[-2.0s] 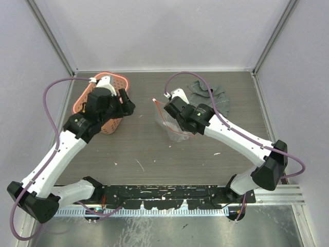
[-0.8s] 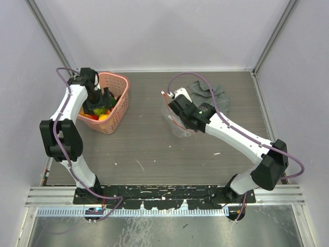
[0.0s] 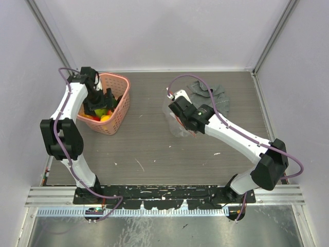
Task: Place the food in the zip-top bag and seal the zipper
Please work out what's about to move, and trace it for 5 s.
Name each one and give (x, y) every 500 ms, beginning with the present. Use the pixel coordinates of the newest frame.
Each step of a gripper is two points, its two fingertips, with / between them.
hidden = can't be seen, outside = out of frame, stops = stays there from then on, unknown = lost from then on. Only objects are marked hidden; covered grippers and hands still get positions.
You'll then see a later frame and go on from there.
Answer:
clear zip-top bag with orange zipper: (179, 115) (180, 114) (180, 114) (180, 114) (177, 112) (170, 109) (168, 108) (164, 108) (160, 109) (159, 111) (159, 114)
yellow pear: (105, 119) (106, 118) (106, 117) (106, 116) (107, 114) (109, 108) (123, 106) (138, 109) (146, 110) (148, 114) (148, 120)
robot's left gripper: (97, 116)/(114, 112) (102, 122)/(117, 118) (105, 124)/(118, 120) (101, 118)/(115, 113) (101, 114)/(113, 107) (104, 105)/(114, 97) (121, 103)/(129, 96) (138, 106)/(145, 99) (148, 107)/(152, 99) (147, 112)/(153, 105) (144, 117)/(155, 112)
robot's right gripper: (192, 121)/(193, 121) (192, 122)/(192, 122) (192, 122)/(193, 122) (193, 122)/(193, 122) (189, 119)/(190, 119) (187, 112)/(187, 112) (184, 111)/(184, 111) (180, 111)/(180, 111) (174, 113)/(175, 113) (170, 115)/(170, 115) (164, 118)/(164, 118)

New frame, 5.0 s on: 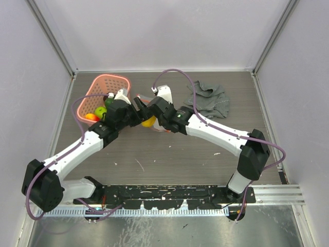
clear zip-top bag with orange zipper: (159, 114) (159, 116) (161, 115) (162, 117) (164, 118) (166, 119) (166, 119) (166, 119) (166, 119) (165, 118) (162, 115)
yellow pear: (148, 120) (148, 121) (146, 121) (146, 121) (148, 123) (149, 125) (149, 125) (149, 125) (153, 122) (155, 119) (153, 116)
robot's left gripper: (143, 117)/(154, 112) (144, 117)/(156, 112) (139, 117)/(153, 114) (143, 116)/(156, 114) (144, 119)/(159, 117) (144, 120)/(158, 119) (144, 121)/(159, 120) (142, 121)/(159, 120) (145, 119)/(162, 116) (136, 119)/(149, 115) (141, 125)/(150, 122)
robot's right gripper: (165, 117)/(165, 117) (160, 123)/(160, 122) (160, 116)/(161, 116) (159, 120)/(159, 120) (160, 122)/(160, 122) (159, 120)/(159, 120) (161, 121)/(161, 121) stops

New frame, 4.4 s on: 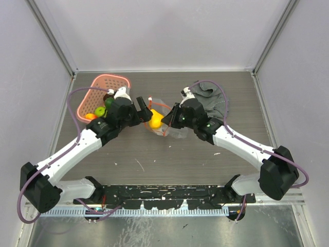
clear zip-top bag with orange zipper: (166, 119) (162, 115) (159, 111) (156, 107) (153, 104) (160, 112) (164, 115) (170, 115) (179, 111) stops
yellow pear: (156, 120) (154, 116) (151, 113) (149, 110) (147, 107) (156, 119) (159, 124) (166, 124) (179, 117) stops
robot's left gripper: (136, 118)/(152, 113) (141, 123)/(150, 120) (141, 127)/(149, 124) (147, 120)/(147, 120) (148, 106)/(148, 106) (151, 113)/(151, 113) (156, 115)/(157, 115) (157, 114)/(157, 114) (158, 113)/(161, 114) (146, 108)/(156, 107) (111, 104)/(125, 100)
robot's right gripper: (162, 121)/(163, 121) (162, 121)/(162, 121) (161, 121)/(162, 121) (165, 123)/(165, 123) (172, 110)/(173, 110) (178, 114)/(180, 113) (174, 109)/(180, 107) (179, 101)/(180, 101) (187, 98)/(187, 98) (186, 100)/(186, 100) (184, 101)/(185, 101)

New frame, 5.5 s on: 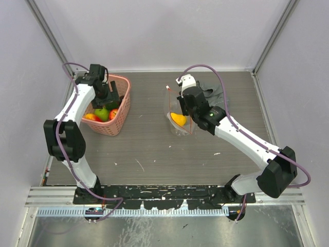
clear zip-top bag with orange zipper: (180, 113) (179, 113) (178, 113) (178, 113) (178, 113) (178, 113) (179, 111) (175, 113) (174, 115) (175, 116) (176, 117)
red apple: (114, 115) (115, 115) (115, 113) (115, 113) (112, 107) (111, 103) (127, 99) (149, 100) (163, 103) (165, 109) (166, 112)
robot's left gripper: (103, 108)/(118, 103) (107, 114)/(122, 109) (110, 117)/(124, 112) (111, 117)/(123, 112) (103, 106)/(116, 101) (103, 101)/(116, 95) (124, 98)/(136, 95) (148, 97)/(159, 97) (158, 101)/(169, 100) (155, 109)/(169, 109) (155, 108)/(169, 109)
robot's right gripper: (185, 103)/(185, 103) (183, 104)/(184, 104) (183, 103)/(183, 103) (182, 103)/(182, 103) (181, 104)/(182, 104) (182, 101)/(182, 101) (181, 102)/(181, 101) (177, 104)/(177, 104) (175, 105)/(176, 105) (174, 106)/(174, 105) (173, 106)/(173, 106)

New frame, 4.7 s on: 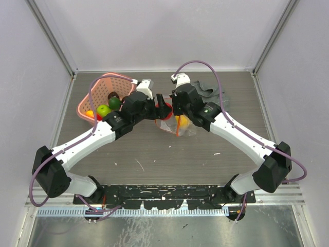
yellow pear: (181, 121) (180, 122) (178, 122) (178, 122) (178, 122) (169, 129) (164, 132) (169, 130) (173, 129) stops
red apple: (164, 111) (167, 113) (169, 115) (168, 114) (168, 114) (168, 116) (168, 118) (171, 116) (174, 114) stops
robot's left gripper: (156, 108)/(169, 109) (154, 109)/(169, 110) (149, 109)/(166, 110) (145, 114)/(161, 114) (157, 122)/(161, 122) (165, 112)/(165, 112) (162, 116)/(163, 116) (156, 117)/(164, 117) (135, 109)/(151, 108) (102, 101)/(121, 97) (102, 100)/(118, 93)
robot's right gripper: (173, 106)/(174, 106) (172, 107)/(172, 107) (171, 107)/(171, 107) (171, 107)/(171, 107) (171, 106)/(171, 106) (179, 104)/(179, 104) (183, 105)/(184, 105) (179, 104)/(180, 104) stops

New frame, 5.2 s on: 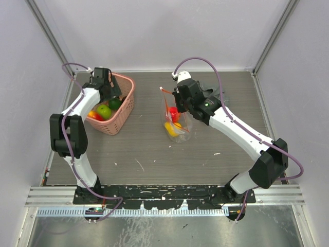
clear zip-top bag with orange zipper: (177, 117) (177, 117) (177, 117) (176, 118) (177, 118) (177, 118) (178, 118) (181, 113) (183, 112) (180, 114) (173, 115)
yellow pear: (173, 129) (173, 129) (173, 129) (173, 130) (174, 130) (174, 130) (175, 130) (179, 126) (180, 125) (178, 127) (170, 128)
red apple: (173, 114) (173, 114) (173, 115) (173, 116) (173, 116) (173, 116) (174, 115) (178, 111) (180, 110) (177, 114) (170, 114)
dark green avocado: (115, 103) (114, 103) (115, 107) (115, 108) (114, 107) (114, 106) (113, 103) (113, 99) (133, 97) (151, 102) (161, 101)
robot's left gripper: (103, 101)/(118, 94) (107, 101)/(121, 96) (111, 104)/(117, 102) (105, 100)/(117, 95) (110, 110)/(122, 105) (112, 111)/(123, 107) (109, 107)/(120, 103) (107, 100)/(119, 95) (125, 97)/(136, 94) (148, 102)/(157, 100) (159, 103)/(167, 100)
robot's right gripper: (179, 104)/(179, 103) (178, 105)/(178, 105) (178, 104)/(178, 104) (178, 104)/(178, 104) (178, 105)/(178, 105) (178, 105)/(178, 105) (178, 104)/(178, 104) (181, 99)/(181, 99) (185, 97)/(185, 97) (180, 101)/(180, 101) (174, 101)/(175, 101)

